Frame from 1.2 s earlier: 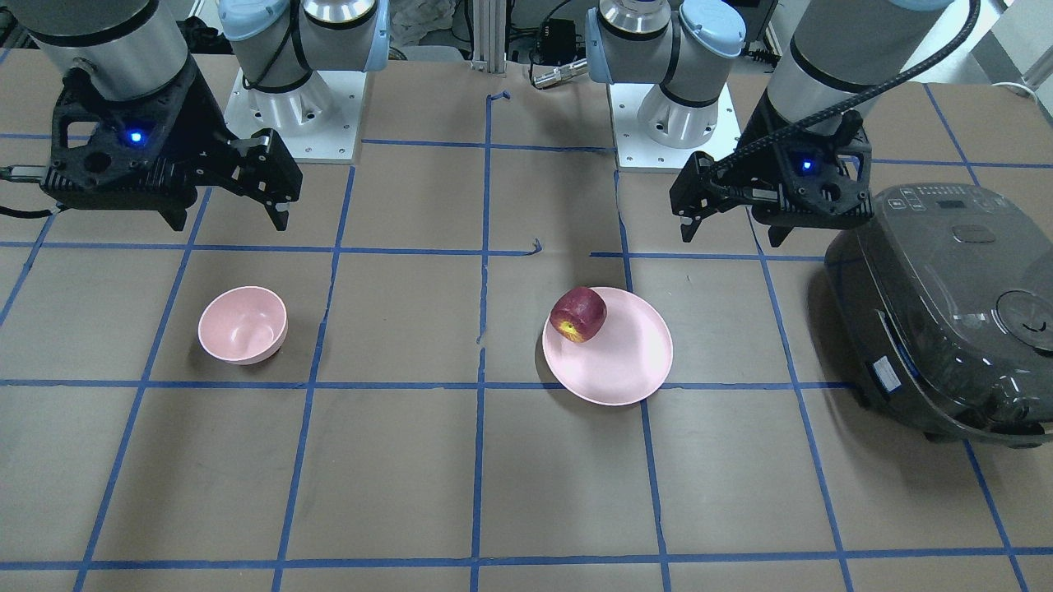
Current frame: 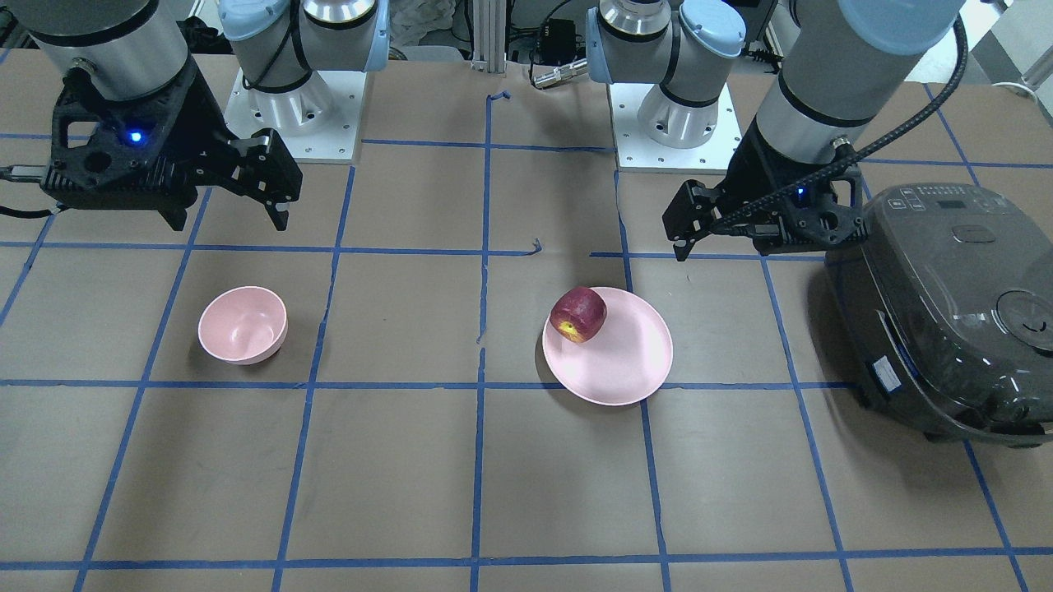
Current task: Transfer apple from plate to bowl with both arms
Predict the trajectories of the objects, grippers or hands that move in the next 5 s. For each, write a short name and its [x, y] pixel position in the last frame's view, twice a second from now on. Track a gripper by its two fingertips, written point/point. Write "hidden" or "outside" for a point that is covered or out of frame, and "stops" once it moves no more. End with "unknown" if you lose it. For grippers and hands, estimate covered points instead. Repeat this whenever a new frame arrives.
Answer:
red apple: [577, 314] [577, 314] [577, 314] [577, 314] [577, 314] [577, 314] [577, 314] [583, 315] [598, 313] [614, 307] [581, 305]
small pink bowl: [242, 326] [242, 326] [242, 326] [242, 326] [242, 326] [242, 326] [242, 326] [260, 339] [309, 345] [386, 337] [382, 337]
robot's left gripper: [756, 250]/[681, 256] [700, 263]/[644, 289] [639, 277]/[600, 314] [617, 291]/[583, 328] [606, 297]/[574, 333] [604, 303]/[571, 339] [595, 307]/[567, 339] [598, 315]/[571, 337] [616, 311]/[577, 325] [643, 311]/[596, 314] [661, 317]/[612, 314]
robot's right gripper: [280, 222]/[187, 223] [282, 225]/[189, 225] [282, 227]/[189, 227] [271, 228]/[179, 227] [202, 266]/[119, 262] [212, 324]/[147, 321] [232, 332]/[195, 331] [218, 339]/[214, 339] [295, 352]/[291, 352] [361, 338]/[358, 338] [339, 348]/[307, 348]

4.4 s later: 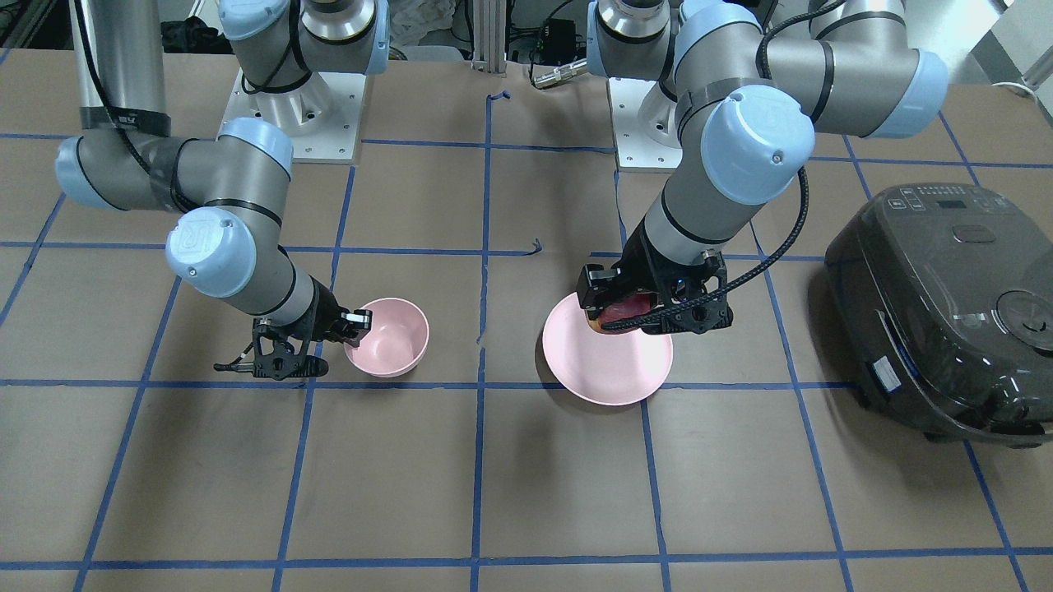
red apple: [620, 307] [588, 306] [555, 304] [509, 303] [439, 304] [415, 314] [396, 325] [378, 337] stops
robot's left gripper: [638, 310]/[592, 315] [660, 316]/[611, 313] [624, 321]/[574, 313] [532, 304]/[483, 293] [462, 308]/[413, 303] [421, 330]/[374, 329] [400, 339]/[354, 340] [397, 341]/[352, 341] [405, 344]/[359, 345] [416, 339]/[352, 340] [460, 331]/[394, 325]
robot's right gripper: [356, 341]/[353, 341] [348, 346]/[328, 347] [305, 313]/[232, 311] [263, 234]/[176, 229] [258, 226]/[167, 222] [256, 230]/[165, 226] [255, 230]/[164, 226] [255, 230]/[163, 226] [256, 230]/[164, 226] [254, 235]/[162, 230] [249, 244]/[156, 239]

